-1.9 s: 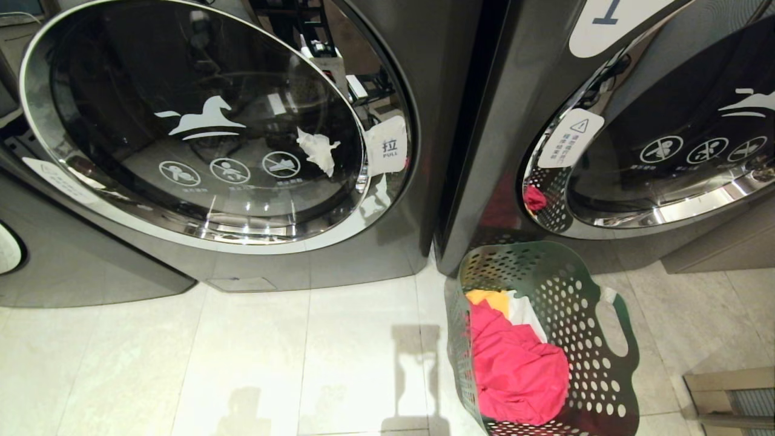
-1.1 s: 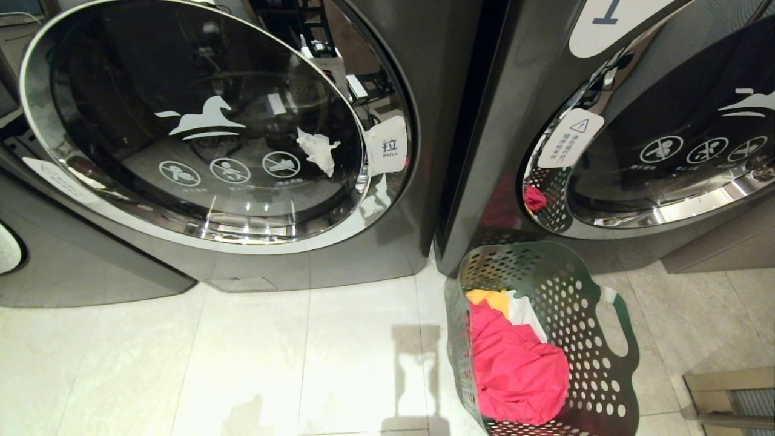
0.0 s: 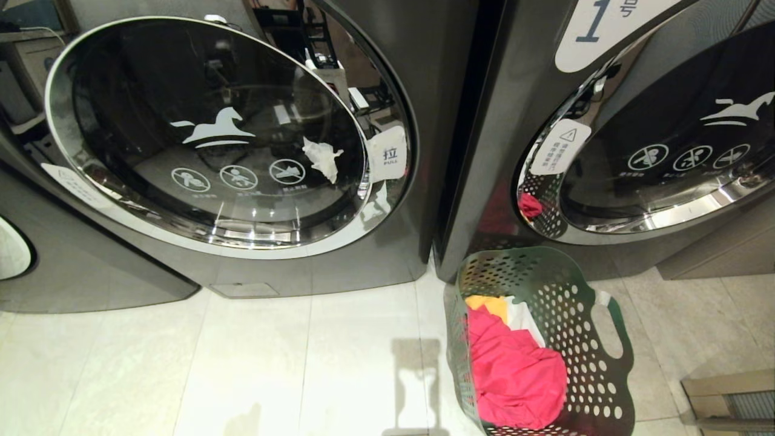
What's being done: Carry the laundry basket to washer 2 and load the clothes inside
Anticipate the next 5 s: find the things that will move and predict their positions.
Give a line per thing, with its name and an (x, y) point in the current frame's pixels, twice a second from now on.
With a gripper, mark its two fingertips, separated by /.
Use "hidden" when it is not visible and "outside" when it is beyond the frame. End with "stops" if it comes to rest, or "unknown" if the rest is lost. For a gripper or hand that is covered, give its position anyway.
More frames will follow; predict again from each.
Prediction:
round glass washer door with chrome rim: (219, 125) (238, 149) (249, 162) (259, 176) (266, 185) stops

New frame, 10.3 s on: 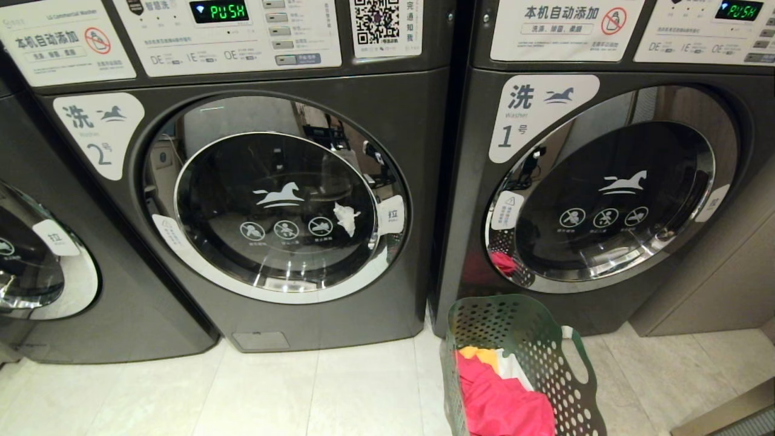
round glass washer door with chrome rim: (276, 200) (276, 200) (276, 200) (276, 200) (276, 200) (242, 201) (200, 202) (180, 202) (168, 201) (125, 215) (90, 228)

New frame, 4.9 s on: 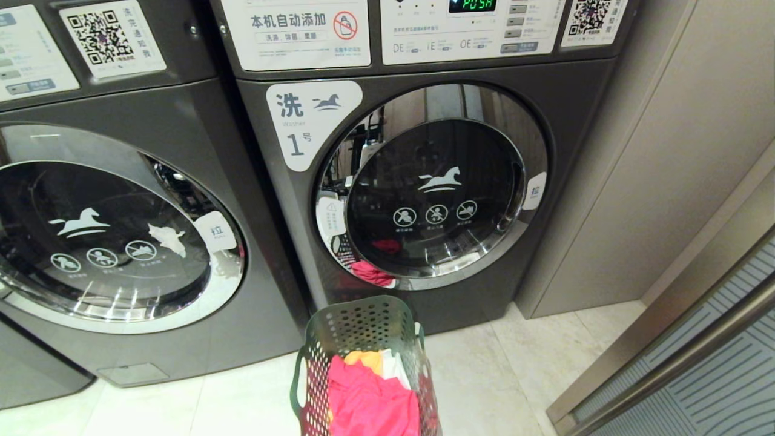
robot's left gripper: outside outside (18, 375)/(71, 376) (118, 319)/(170, 301) (133, 285)/(175, 281) (172, 257)/(212, 262) (192, 237)/(231, 246) (200, 233)/(239, 242) (206, 229)/(242, 239) stops

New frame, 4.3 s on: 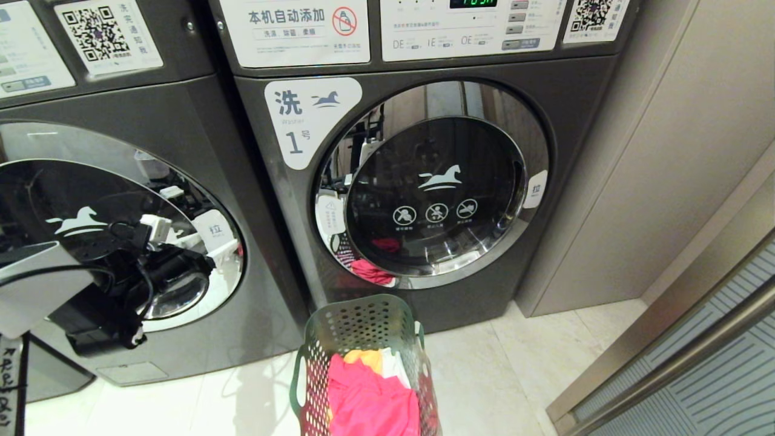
robot's left gripper: (208, 228)/(242, 239) (212, 226)/(244, 238) (205, 225)/(239, 236) (199, 232)/(235, 242) (206, 229)/(240, 241) (218, 222)/(252, 234) (225, 225)/(255, 238) (234, 220)/(260, 233) (244, 223)/(266, 237) (253, 228)/(270, 245) (259, 233)/(271, 253)

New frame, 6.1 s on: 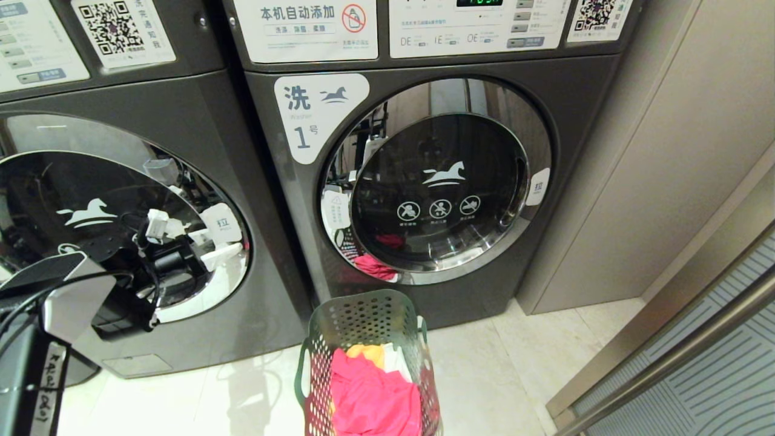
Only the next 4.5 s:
round glass washer door with chrome rim: (97, 218) (94, 218) (93, 219) (89, 225) (84, 231) (76, 244) (65, 276) (42, 313) (8, 347) (0, 357)
robot's left gripper: (262, 229)/(269, 254) (265, 233)/(268, 259) (264, 233)/(266, 260) (254, 244)/(250, 274) (217, 240)/(216, 269) (161, 248)/(161, 273) outside/(25, 240) outside outside outside

